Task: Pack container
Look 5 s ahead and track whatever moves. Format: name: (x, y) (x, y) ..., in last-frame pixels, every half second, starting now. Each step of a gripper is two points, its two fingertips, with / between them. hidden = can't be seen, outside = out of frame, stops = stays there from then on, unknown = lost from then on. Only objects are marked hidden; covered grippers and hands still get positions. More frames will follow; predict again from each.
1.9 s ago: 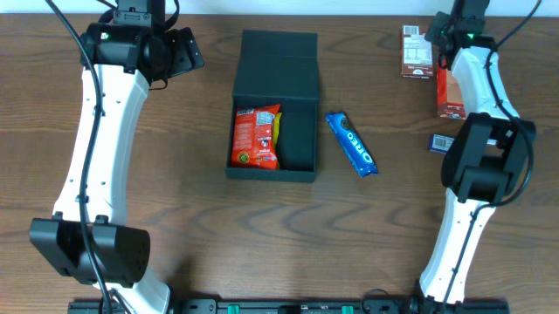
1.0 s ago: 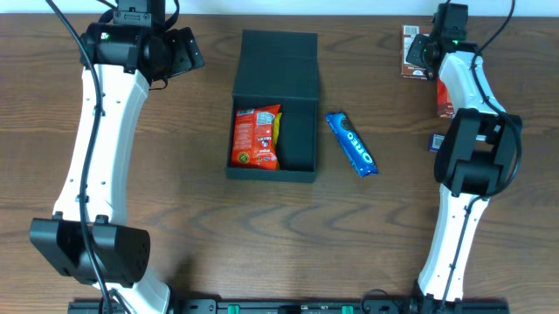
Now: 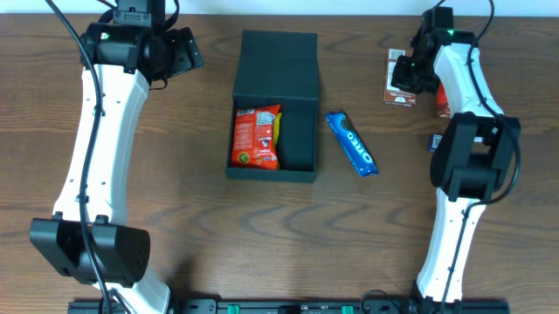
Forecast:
brown carton with white label: (401, 78) (401, 79) (401, 79) (401, 79) (401, 79) (401, 79) (399, 79) (387, 68) (360, 43) (367, 55) (341, 84)
robot's right gripper: (402, 88)/(402, 88) (391, 52)/(428, 60) (384, 71)/(421, 78) (386, 74)/(423, 80) (385, 81)/(421, 86) (383, 84)/(419, 89) (383, 85)/(411, 88) (381, 83)/(407, 85) (342, 50)/(367, 50) (345, 68)/(368, 68) (294, 114)/(317, 115)

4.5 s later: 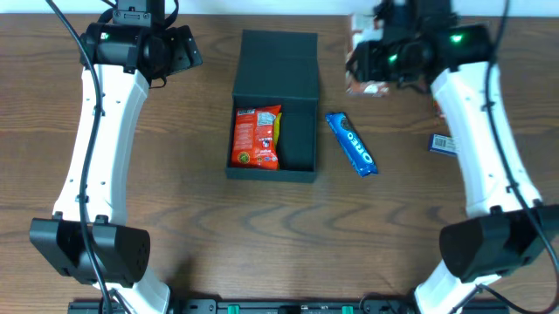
brown carton with white label: (367, 55) (341, 84) (314, 112) (294, 136) (295, 138) (296, 141) stops
robot's right gripper: (345, 68)/(368, 68) (294, 114)/(317, 115) (278, 137)/(302, 138) (276, 139)/(310, 140) (287, 133)/(302, 133) (298, 134)/(298, 134) (306, 151)/(306, 151) (313, 107)/(316, 107) (431, 44)/(475, 55) (448, 62)/(489, 72) (437, 71)/(475, 80)

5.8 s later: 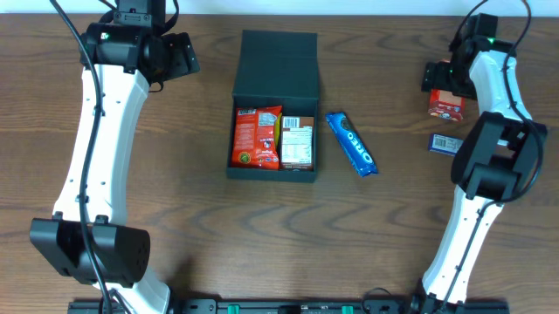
orange-red carton: (448, 91) (447, 90) (440, 86) (414, 78) (388, 106) (388, 106) (385, 106) (383, 105) (383, 104) (379, 90) (341, 84)
robot's left gripper: (143, 67)/(186, 55) (143, 67)/(186, 55) (143, 68)/(186, 55) (137, 67)/(181, 55) (128, 67)/(173, 56) (128, 69)/(174, 58) (128, 69)/(174, 58) (128, 67)/(174, 57) (128, 67)/(174, 56) (128, 66)/(174, 56) (124, 63)/(170, 52)
robot's right gripper: (427, 88)/(465, 94) (428, 92)/(462, 97) (426, 92)/(456, 96) (384, 40)/(418, 39) (358, 59)/(403, 64) (370, 90)/(405, 107) (368, 97)/(401, 115) (367, 99)/(398, 116) (372, 101)/(394, 112) (376, 93)/(398, 102) (322, 89)/(347, 92)

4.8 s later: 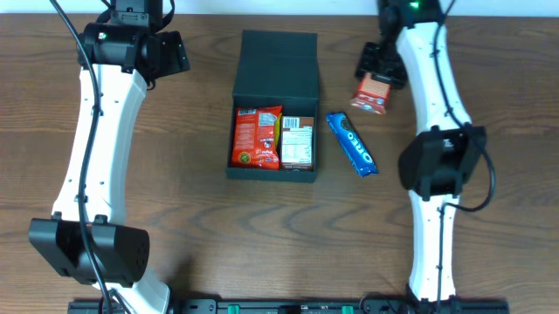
orange-red carton: (376, 80) (326, 94) (314, 111) (309, 121) (303, 131) (297, 141) (300, 140) stops
robot's left gripper: (128, 63)/(174, 52) (119, 64)/(165, 52) (122, 67)/(168, 56) (127, 71)/(172, 60) (127, 73)/(172, 63) (127, 74)/(172, 63) (127, 74)/(172, 63) (127, 73)/(172, 63) (130, 74)/(175, 63) (132, 74)/(177, 63) (132, 69)/(177, 58)
robot's right gripper: (357, 78)/(381, 85) (297, 108)/(320, 108) (303, 121)/(325, 118) (291, 122)/(316, 121) (282, 135)/(304, 137) (286, 139)/(308, 141) (278, 131)/(316, 132) (301, 122)/(301, 122) (305, 141)/(305, 141) (321, 115)/(321, 115) (383, 98)/(408, 91)

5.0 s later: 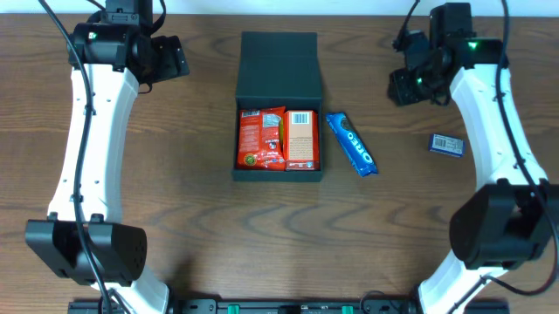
blue Oreo pack: (351, 144) (351, 144) (351, 144) (350, 141) (349, 138) (348, 135) (334, 104) (296, 105) (272, 121) (247, 136) (247, 135)
robot's left gripper: (132, 69)/(177, 58) (132, 67)/(176, 56) (132, 67)/(176, 56) (132, 67)/(176, 56) (132, 67)/(176, 56) (132, 67)/(176, 56) (129, 67)/(174, 56) (121, 67)/(166, 56) stops
robot's right gripper: (383, 98)/(408, 91) (344, 136)/(373, 119) (341, 148)/(366, 132) (338, 151)/(358, 137) (339, 152)/(354, 141) (340, 138)/(352, 131) (333, 96)/(347, 91) (272, 107)/(287, 105) (246, 129)/(261, 131) (233, 129)/(272, 133) (250, 118)/(250, 118)

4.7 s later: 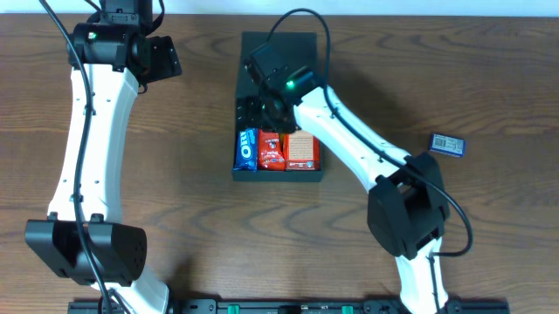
robot's left gripper: (121, 70)/(166, 59) (117, 71)/(162, 59) (101, 73)/(145, 59) (101, 73)/(145, 59) (101, 73)/(145, 59) (101, 73)/(145, 59) (100, 73)/(145, 59) (102, 73)/(147, 59) (110, 72)/(153, 55) stops
robot's right gripper: (239, 122)/(269, 125) (240, 125)/(240, 125) (245, 153)/(245, 153) (241, 155)/(241, 155) (239, 155)/(239, 155) (242, 99)/(242, 99) (242, 104)/(242, 104) (303, 94)/(303, 94) (441, 134)/(441, 134) (464, 125)/(472, 130) (437, 125)/(474, 145)

